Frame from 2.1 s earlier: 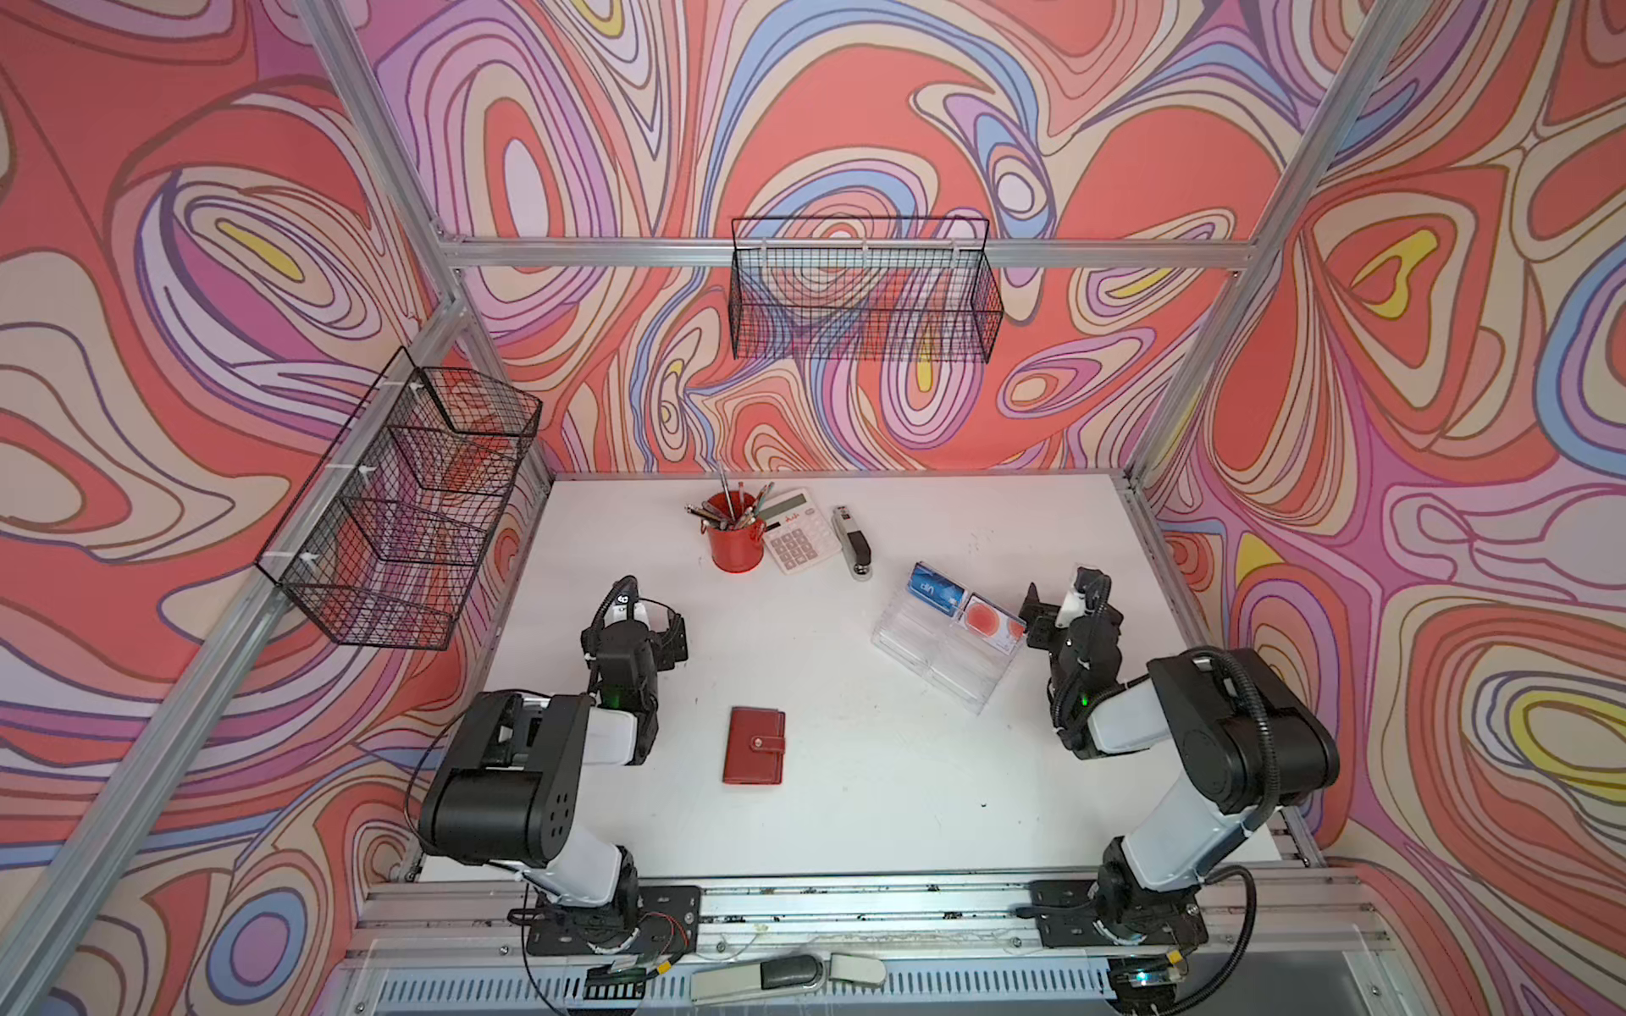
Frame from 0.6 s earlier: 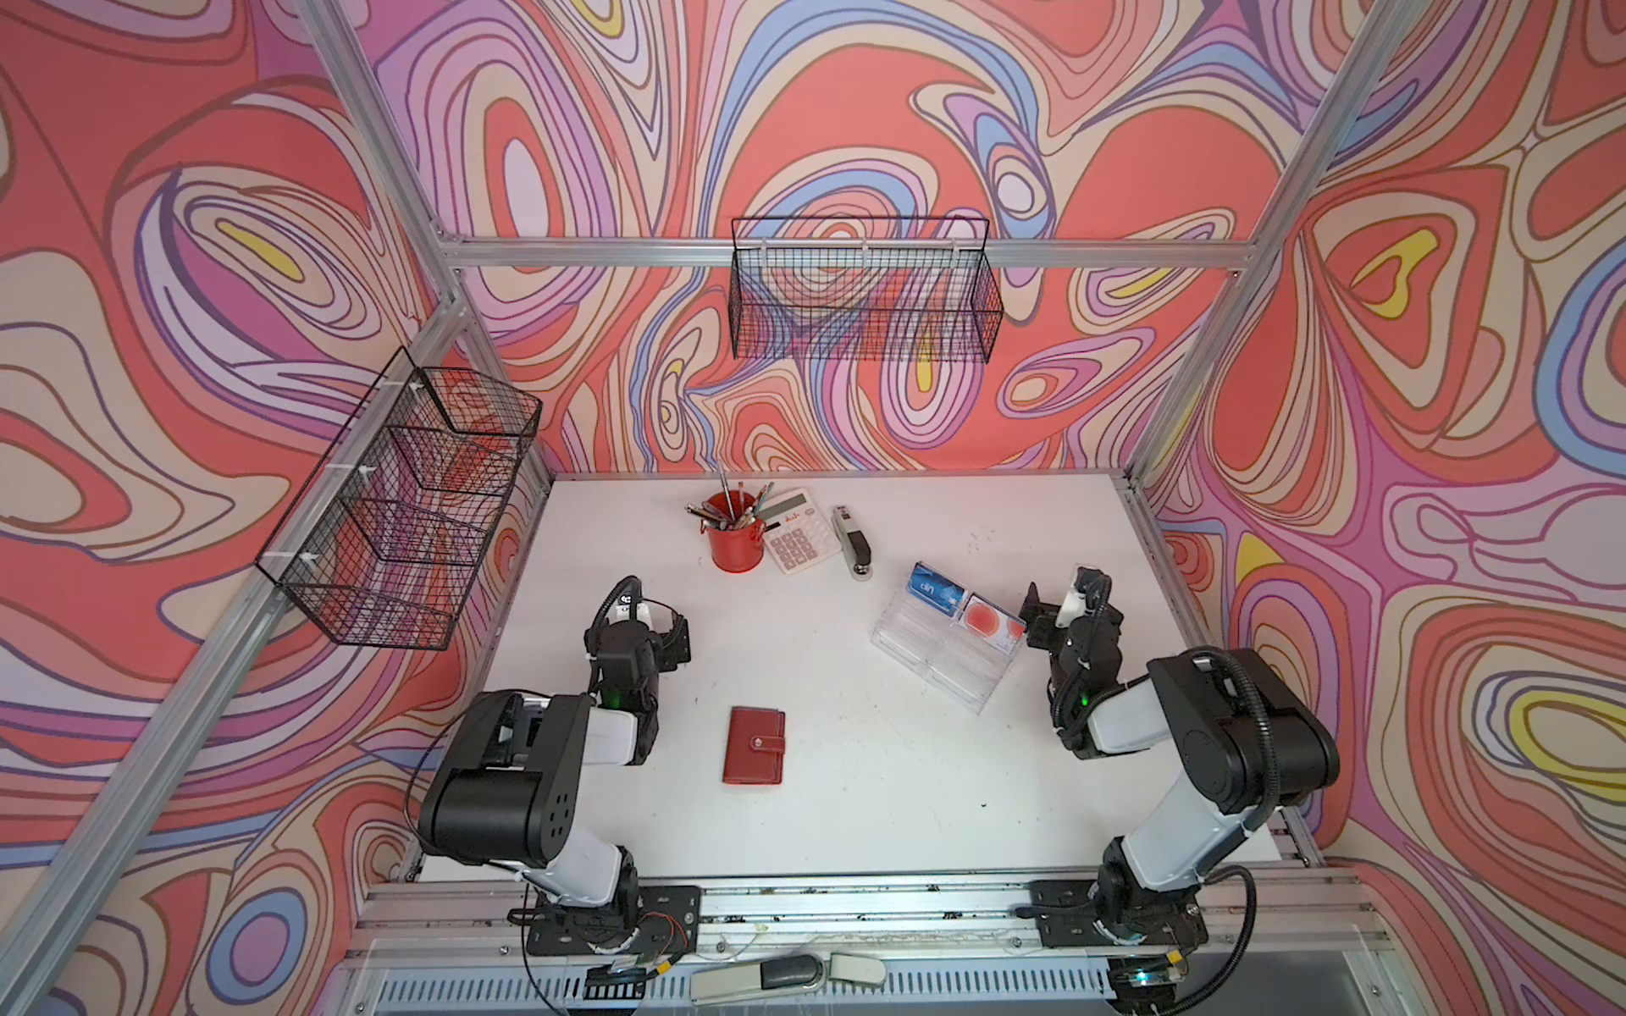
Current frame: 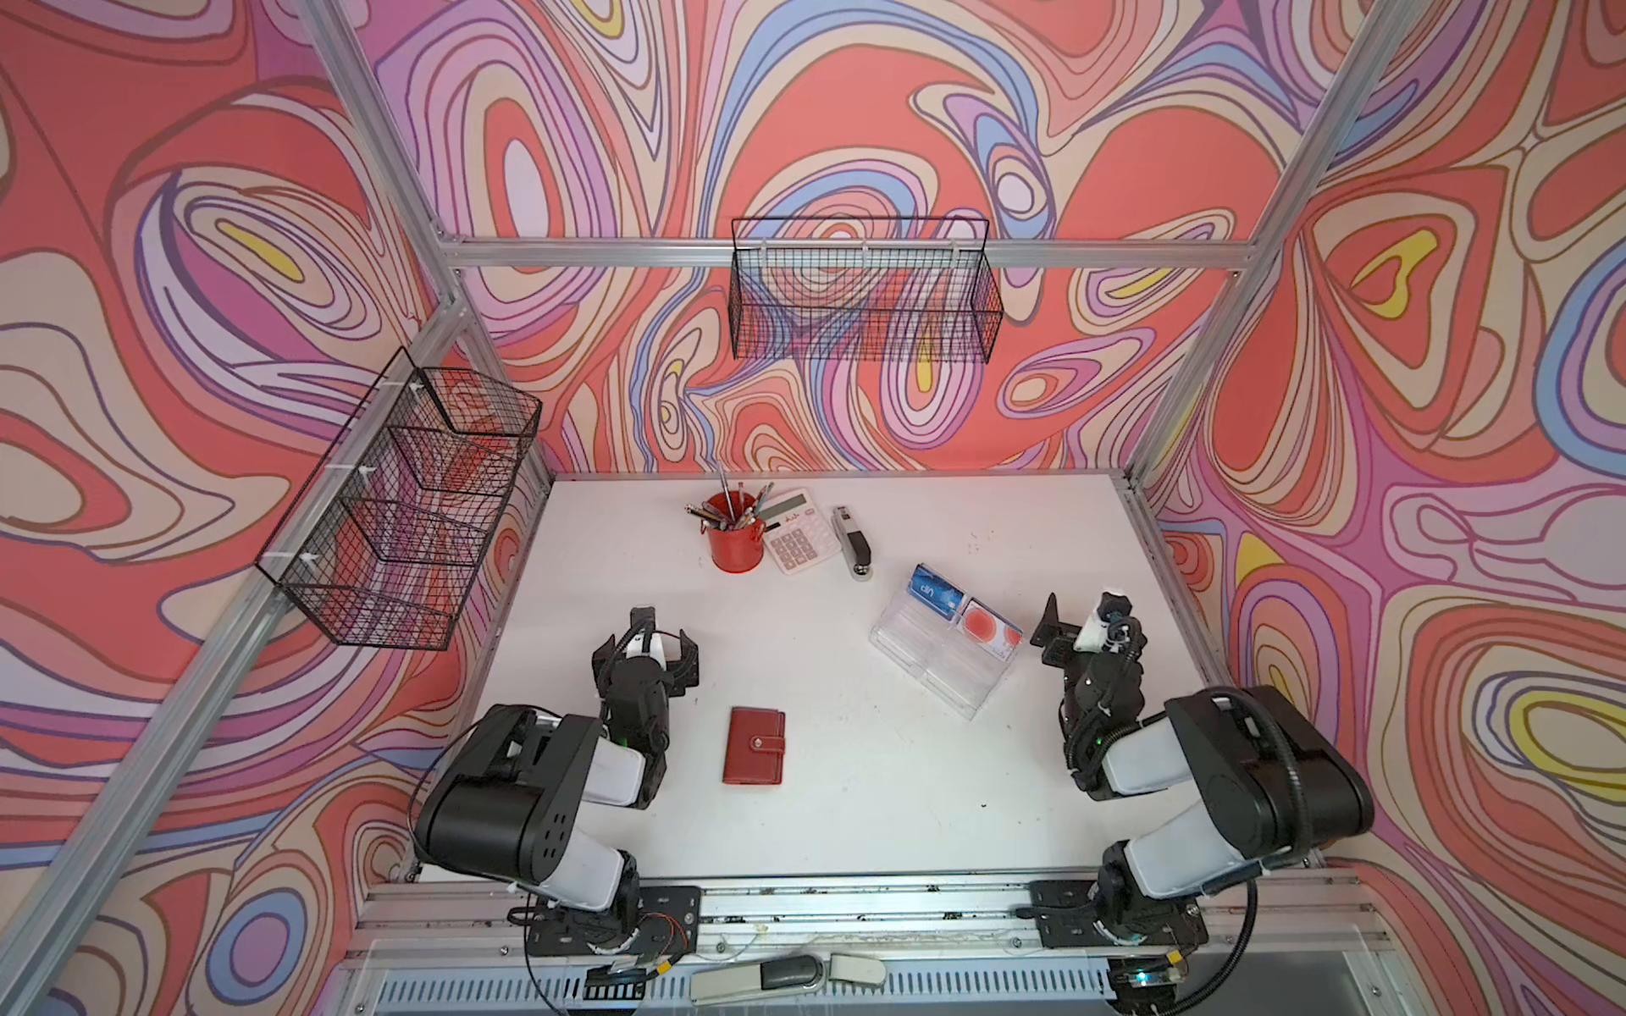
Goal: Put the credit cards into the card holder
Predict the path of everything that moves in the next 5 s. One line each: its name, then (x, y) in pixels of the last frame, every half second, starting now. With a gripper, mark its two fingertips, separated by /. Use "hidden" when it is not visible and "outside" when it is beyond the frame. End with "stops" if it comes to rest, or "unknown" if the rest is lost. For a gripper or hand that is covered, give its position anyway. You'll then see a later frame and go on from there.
robot's left gripper: (618, 634)/(682, 631) (606, 567)/(678, 556) (624, 619)/(694, 604) (618, 666)/(685, 643) (679, 680)/(714, 667) (689, 718)/(718, 705) (699, 747)/(723, 735) (714, 761)/(732, 750) (736, 755)/(749, 745) (736, 751)/(751, 740) (746, 747)/(757, 738)
robot's right gripper: (1051, 597)/(1113, 610) (1096, 574)/(1159, 602) (1107, 502)/(1161, 539) (938, 567)/(989, 577) (813, 637)/(854, 628) (784, 676)/(820, 667) (765, 710)/(801, 701) (769, 735)/(801, 728) stops

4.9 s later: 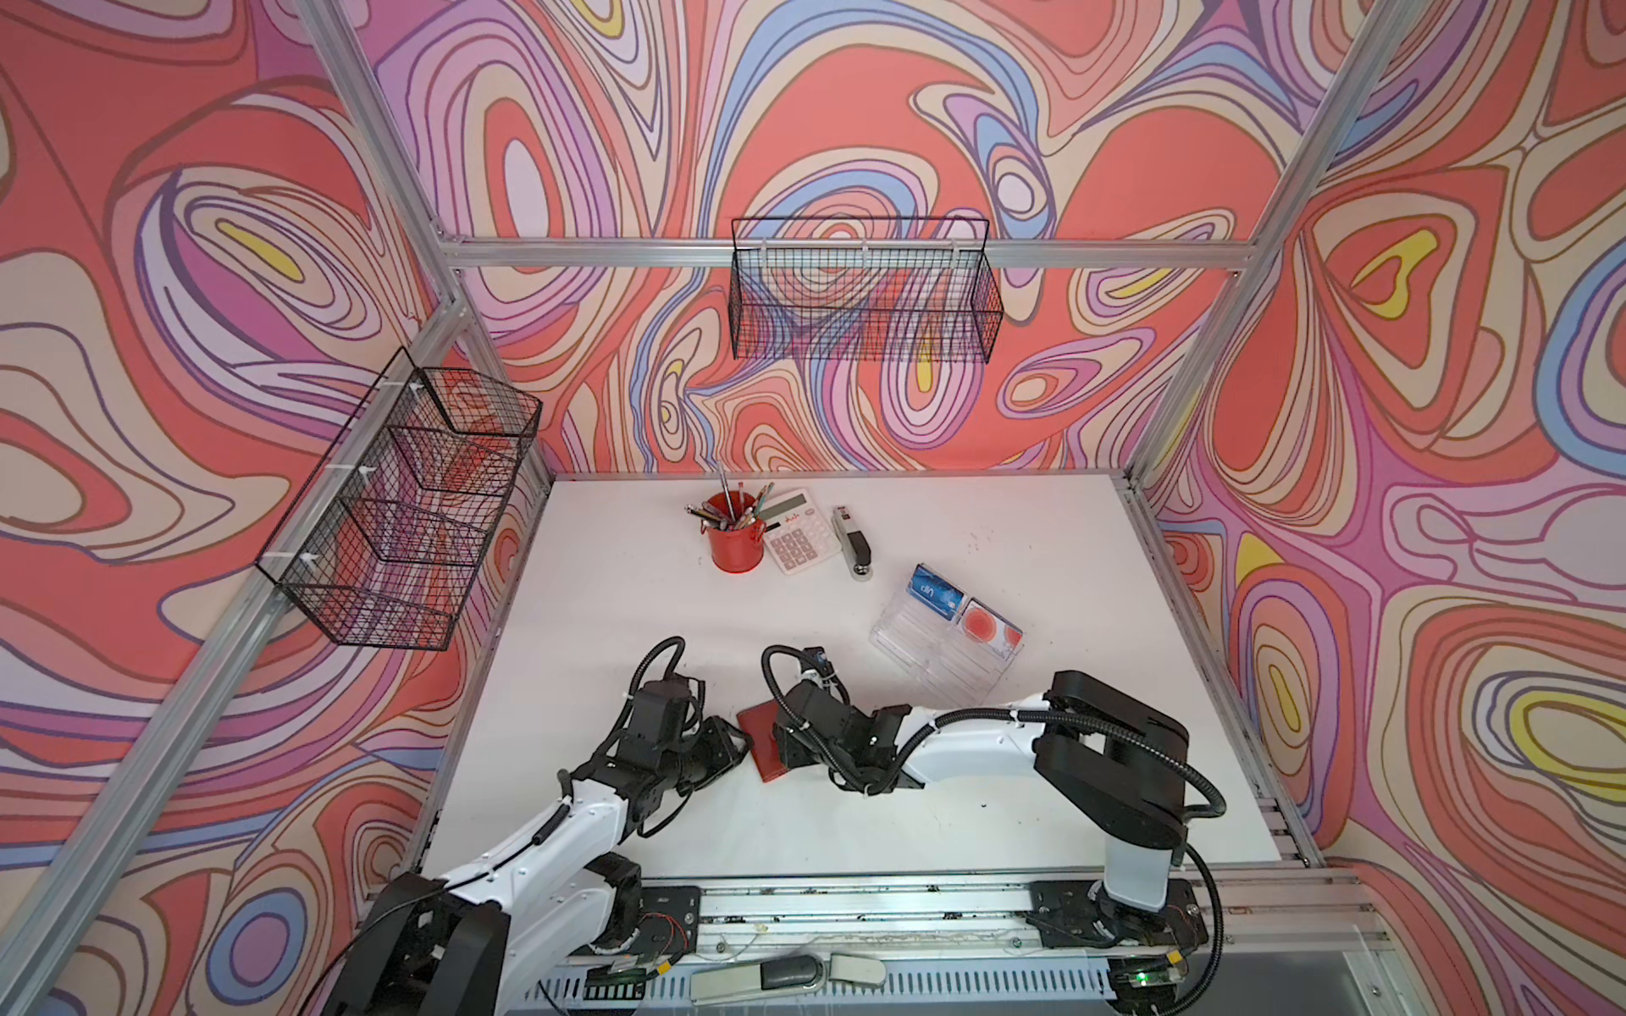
red card holder: (770, 739) (777, 728) (775, 722) (761, 719) (729, 731) (710, 724) stops
robot's left gripper: (739, 750)/(752, 740) (764, 728)/(770, 723) (769, 720)/(774, 716) (751, 719)/(752, 718) (723, 725)/(725, 725) (715, 721)/(717, 720) (715, 723)/(717, 722) (715, 725)/(717, 724) (714, 726)/(715, 725) (718, 724)/(720, 723) (693, 715)/(695, 714)
robot's right gripper: (775, 728)/(804, 724) (787, 721)/(810, 719) (787, 721)/(806, 719) (779, 707)/(808, 700) (734, 719)/(764, 700) (718, 737)/(740, 720) (726, 726)/(738, 717) (729, 723)/(729, 723) (731, 724)/(731, 724) (736, 720)/(736, 720) (759, 698)/(759, 698)

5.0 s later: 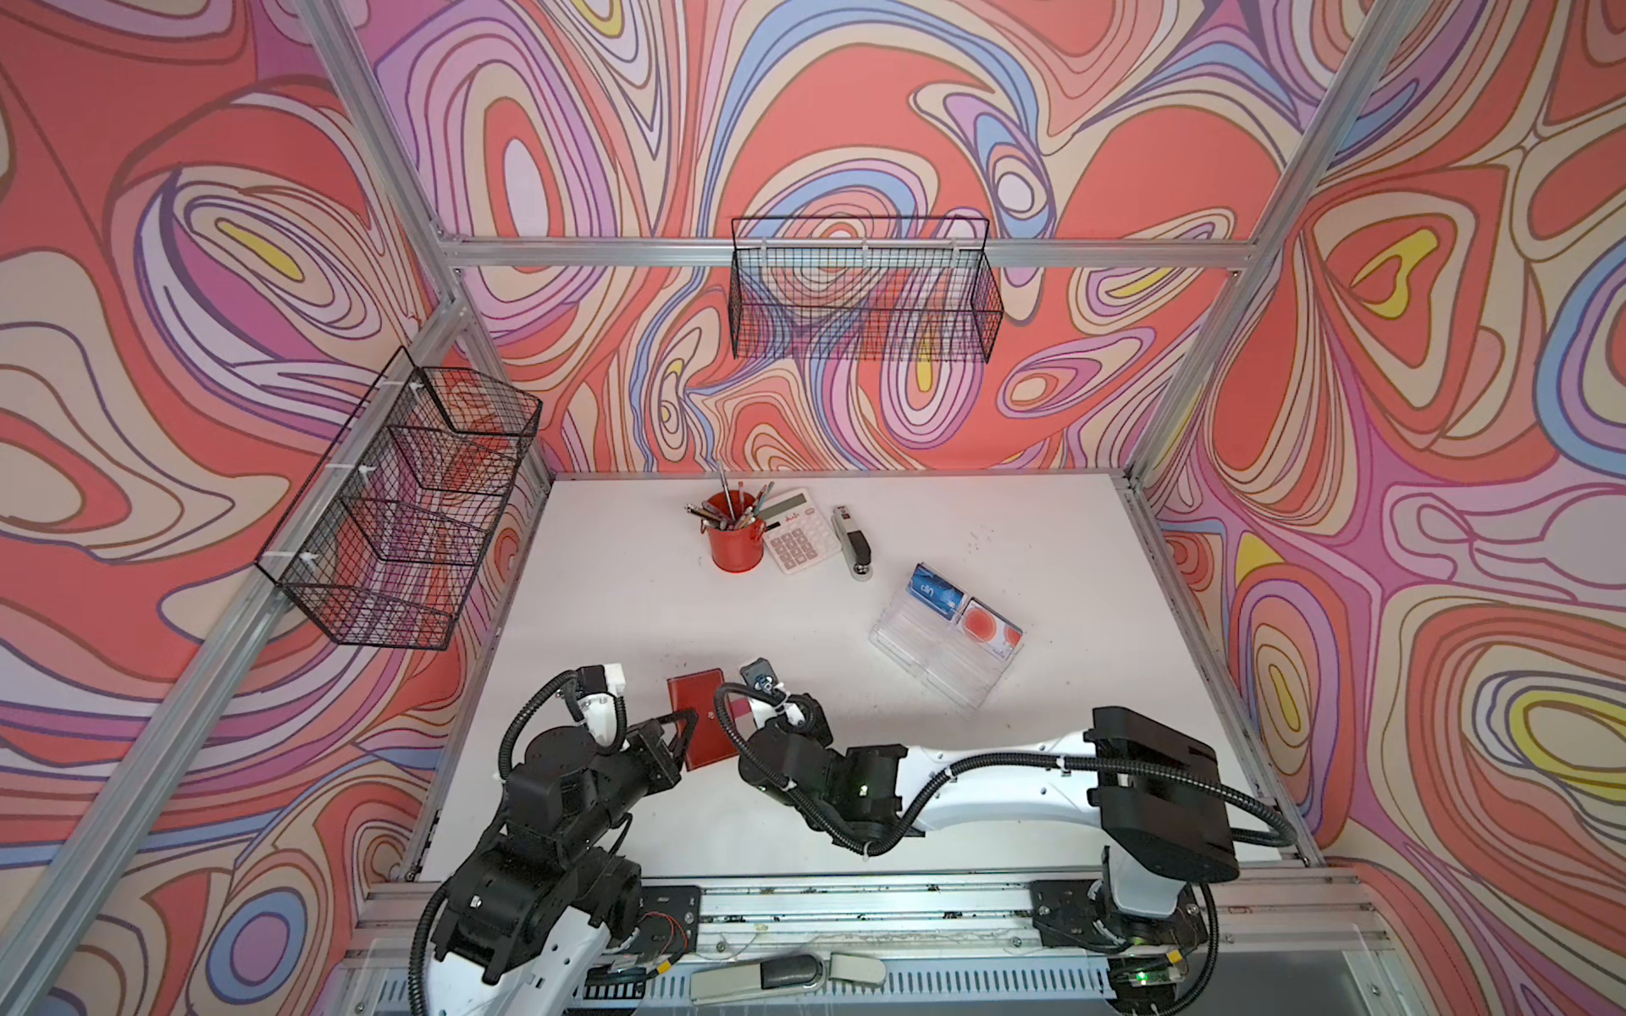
robot's right gripper: (759, 698)/(759, 698) (791, 675)/(796, 673) (771, 695)/(791, 681) (766, 709)/(786, 692) (775, 708)/(788, 695) (759, 733)/(768, 722) (752, 736)/(761, 726) (758, 728)/(766, 721) (752, 736)/(759, 728) (747, 739)/(761, 723) (742, 755)/(756, 734)

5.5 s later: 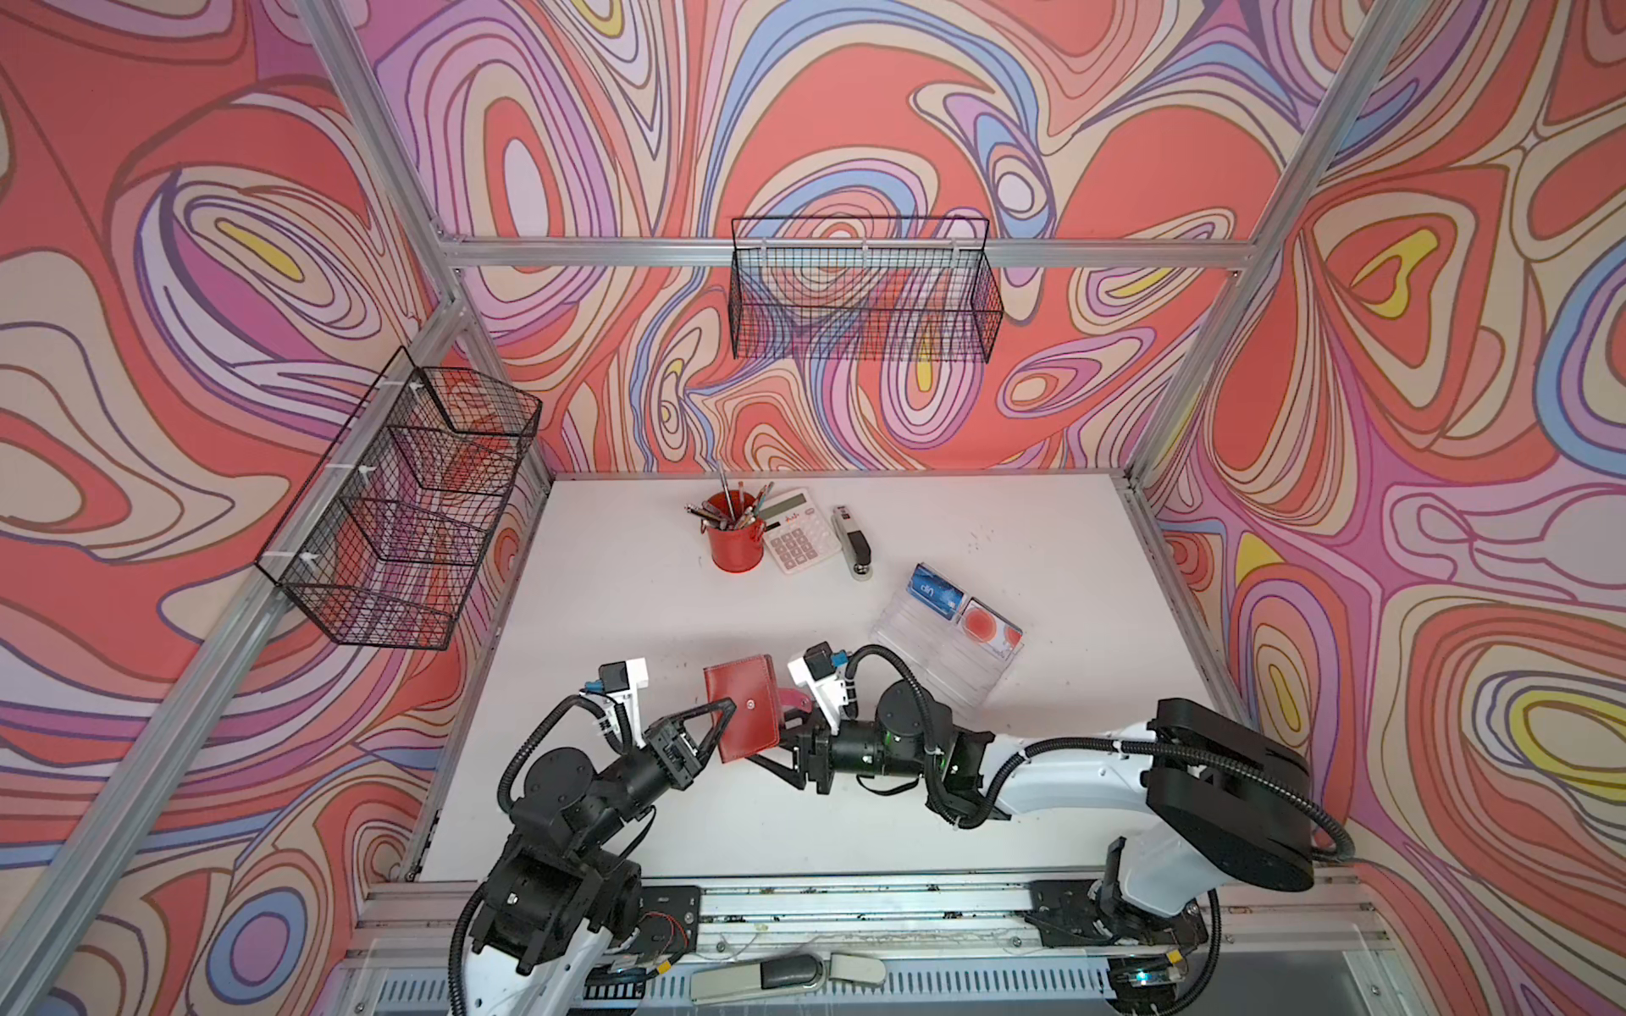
red card holder: (742, 706) (745, 709) (751, 705) (769, 676) (756, 686) (741, 696) (737, 701) (739, 701) (744, 706) (753, 712) (760, 712)
robot's left gripper: (732, 705)/(733, 705) (738, 709)/(739, 709) (722, 713)/(736, 711) (692, 725)/(729, 714) (708, 730)/(745, 722) (720, 728)/(759, 723) stops
robot's right gripper: (744, 748)/(753, 731) (758, 725)/(764, 714) (761, 714)/(762, 713) (780, 685)/(781, 684) (763, 699)/(765, 698) (754, 714)/(756, 712) (757, 713)/(759, 712) (761, 708)/(763, 707) (769, 707)/(771, 706) (781, 718)/(783, 718) (793, 721)/(795, 721)

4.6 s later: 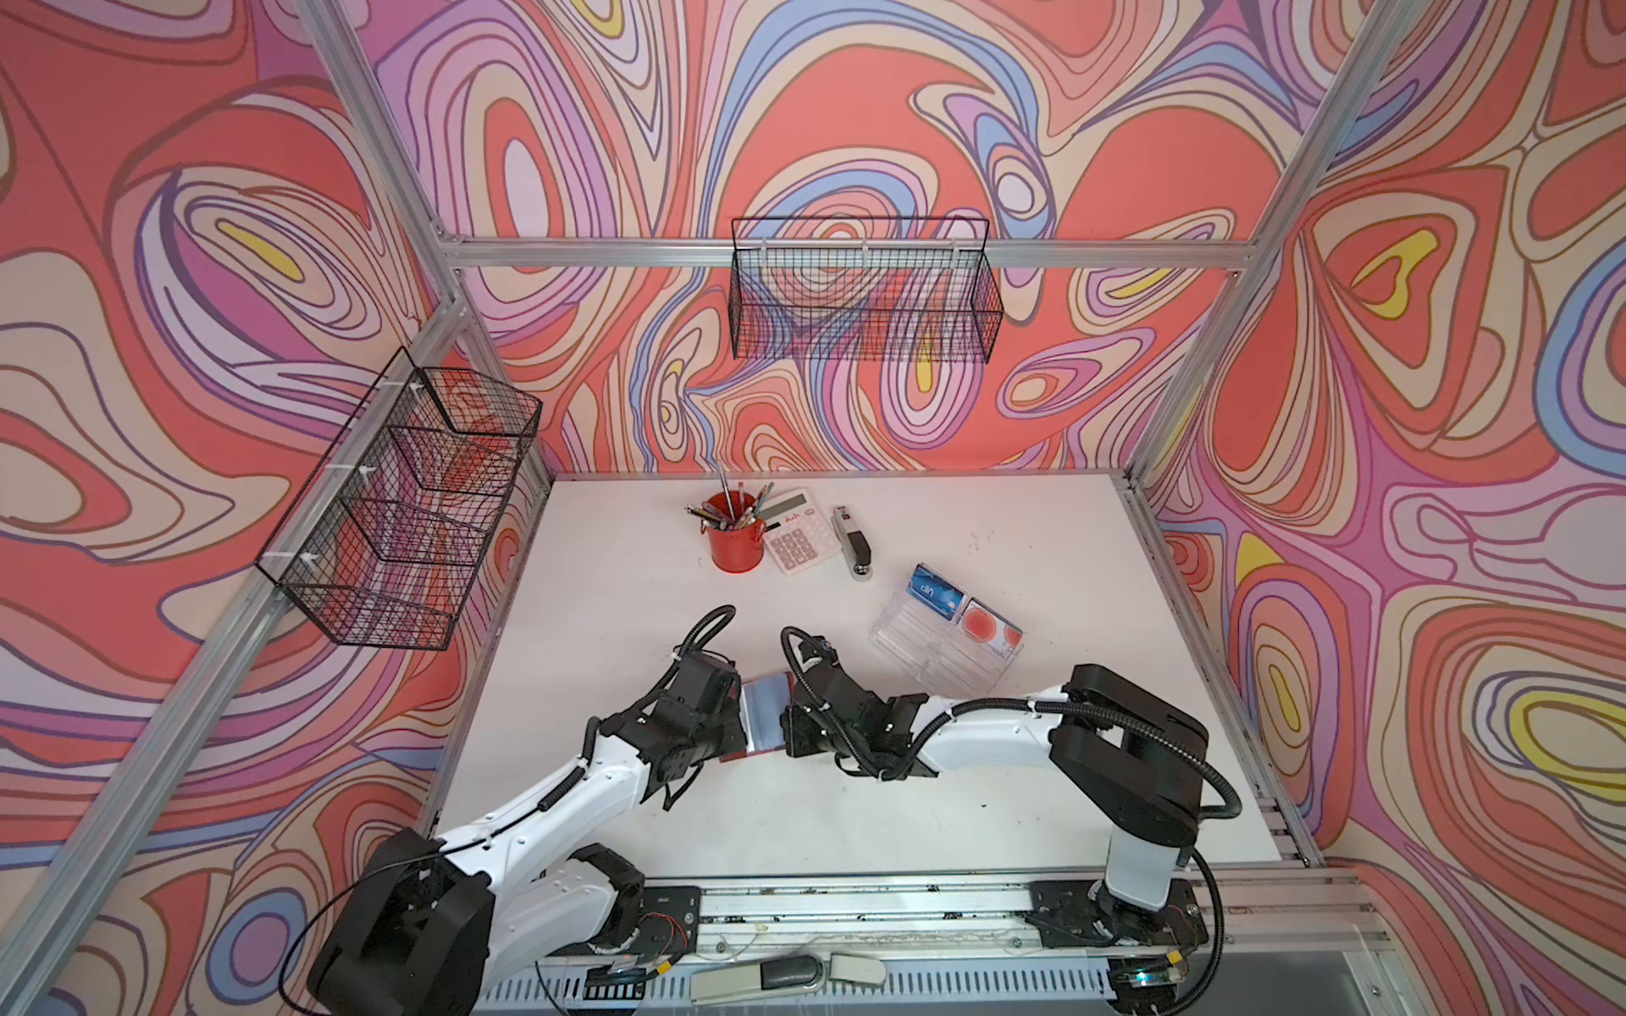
robot's right gripper: (783, 719)/(785, 719) (795, 720)/(797, 720) (795, 719)/(797, 718) (794, 711)/(804, 710) (805, 688)/(828, 686) (815, 657)/(840, 653) (796, 667)/(821, 662) (785, 690)/(806, 684) (799, 695)/(812, 691) stops

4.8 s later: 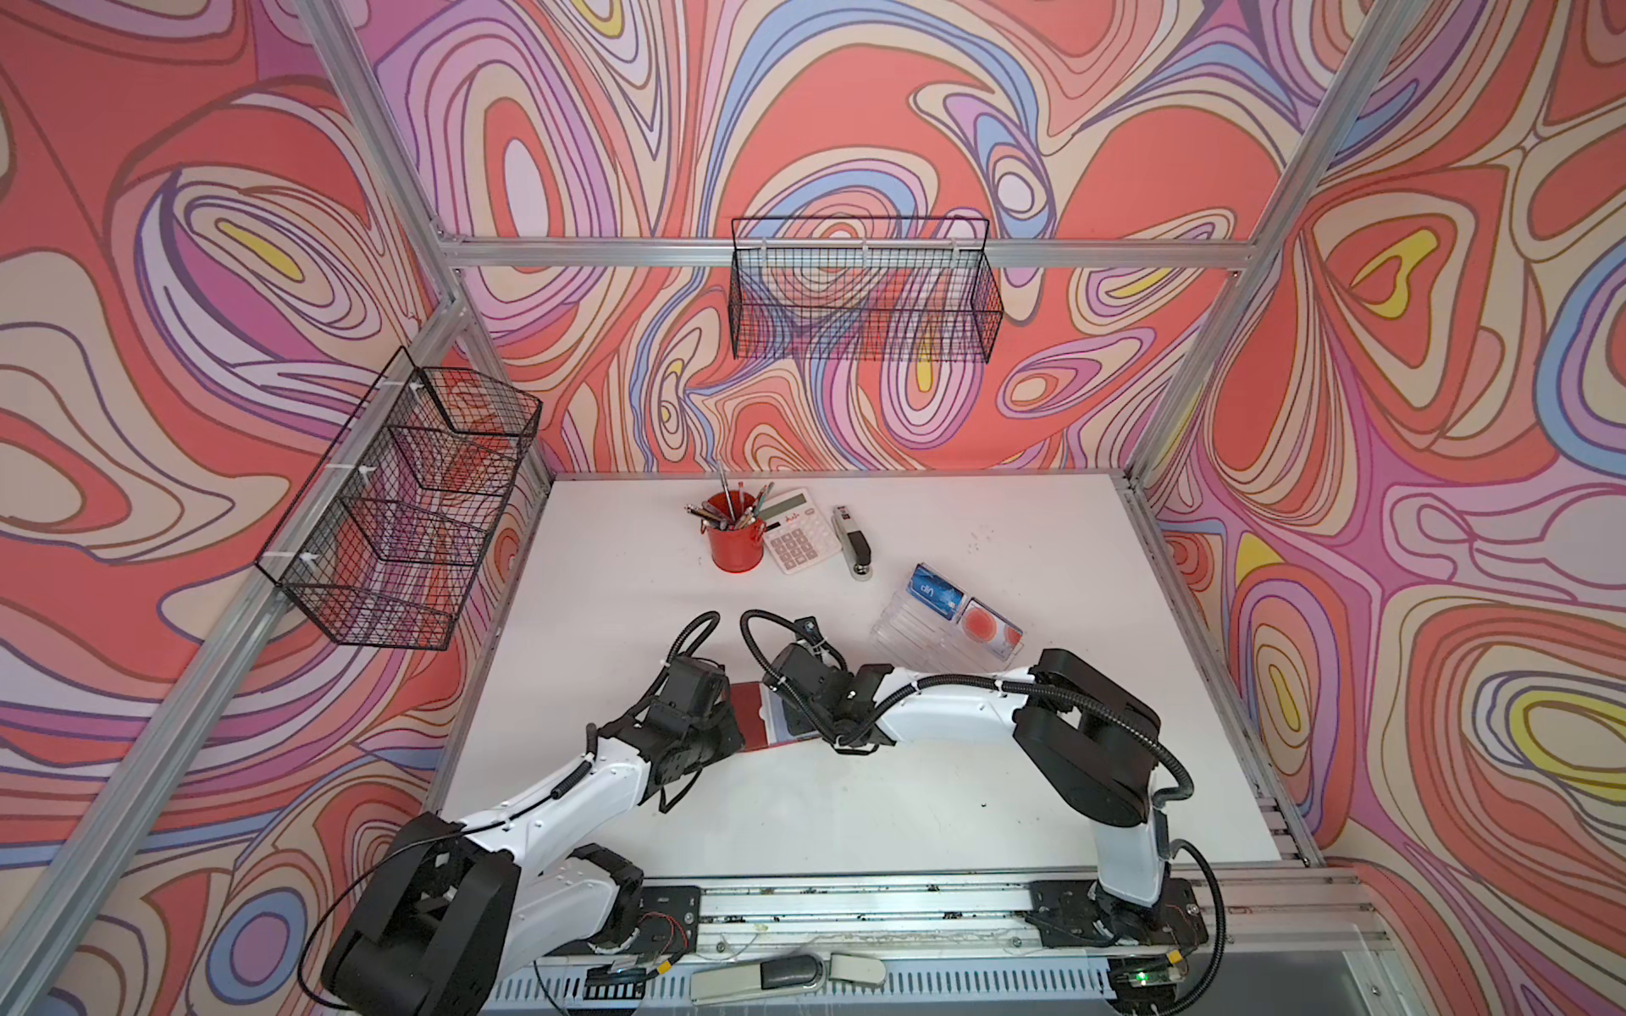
robot's right gripper: (800, 696)/(812, 693) (793, 697)/(809, 693) (798, 690)/(815, 687) (796, 693)/(809, 690) (776, 698)/(796, 694) (763, 696)/(785, 692) (755, 702)/(778, 698) (752, 718)/(772, 715) (748, 712)/(767, 709) (775, 704)/(789, 702) (806, 680)/(818, 678)

